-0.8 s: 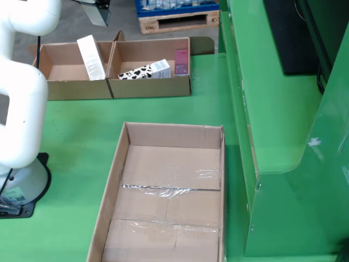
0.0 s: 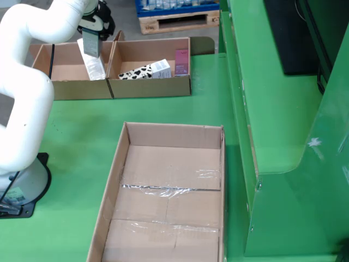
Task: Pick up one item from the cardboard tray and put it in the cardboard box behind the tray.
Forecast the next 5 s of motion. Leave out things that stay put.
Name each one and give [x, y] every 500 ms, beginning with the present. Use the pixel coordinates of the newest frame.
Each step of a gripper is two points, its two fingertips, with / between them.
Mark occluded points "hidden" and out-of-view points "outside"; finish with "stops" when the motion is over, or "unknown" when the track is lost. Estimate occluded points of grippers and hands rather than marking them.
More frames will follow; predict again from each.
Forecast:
small dark teal carton: [92, 41] [92, 46] [92, 50] [92, 52] [92, 52] [92, 52] [92, 57] [94, 65] [94, 68] stops
robot's right gripper: [83, 31]/[99, 36] [80, 20]/[97, 24] [82, 33]/[98, 38] [83, 41]/[99, 47] [83, 41]/[99, 47] [83, 41]/[99, 47] [79, 39]/[103, 49] [73, 35]/[109, 50] stops

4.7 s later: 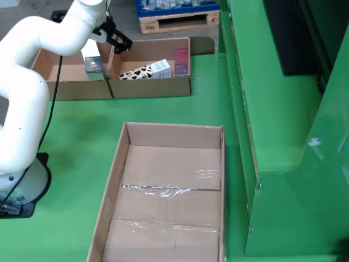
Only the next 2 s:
robot's right gripper: [71, 34]/[111, 50] [71, 34]/[111, 50] [70, 31]/[111, 47] [75, 36]/[115, 52] [68, 21]/[110, 35]

